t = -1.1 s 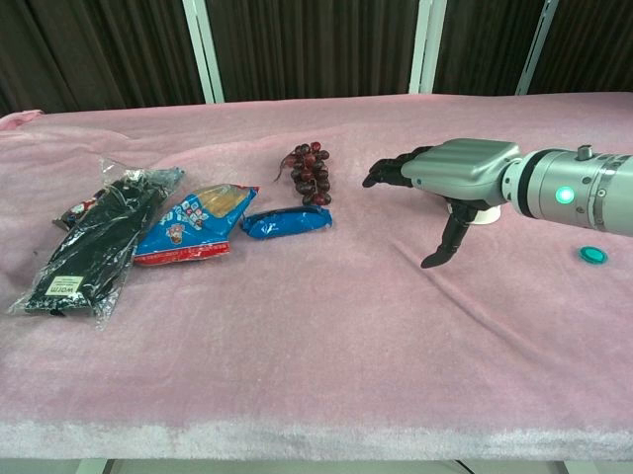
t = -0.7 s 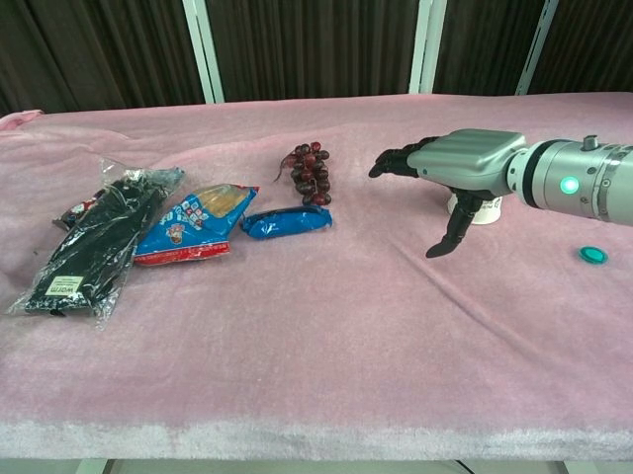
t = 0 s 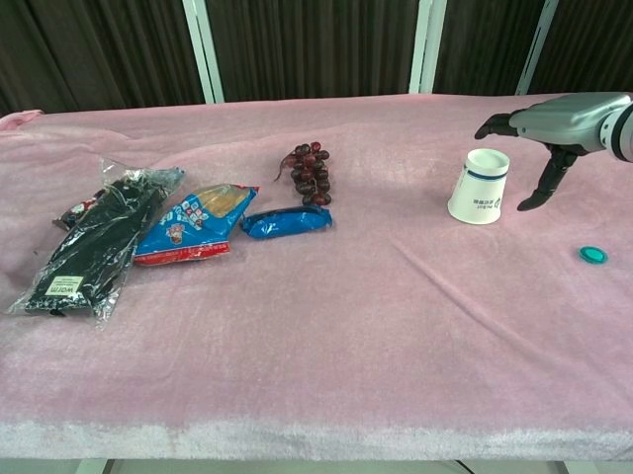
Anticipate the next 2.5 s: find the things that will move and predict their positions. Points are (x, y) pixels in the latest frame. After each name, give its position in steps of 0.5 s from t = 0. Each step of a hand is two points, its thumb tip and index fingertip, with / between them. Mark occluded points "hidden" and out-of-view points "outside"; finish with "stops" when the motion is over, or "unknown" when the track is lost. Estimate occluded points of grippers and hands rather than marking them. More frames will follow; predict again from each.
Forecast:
white paper cup with blue stripe: (480, 187) (478, 184) (475, 176) (557, 188) (605, 223) (603, 234)
five-fingered robot hand: (519, 208)/(477, 136) (496, 196)/(465, 135) (487, 181)/(472, 139) (580, 197)/(552, 151) (631, 233)/(601, 186) (631, 247)/(594, 176)

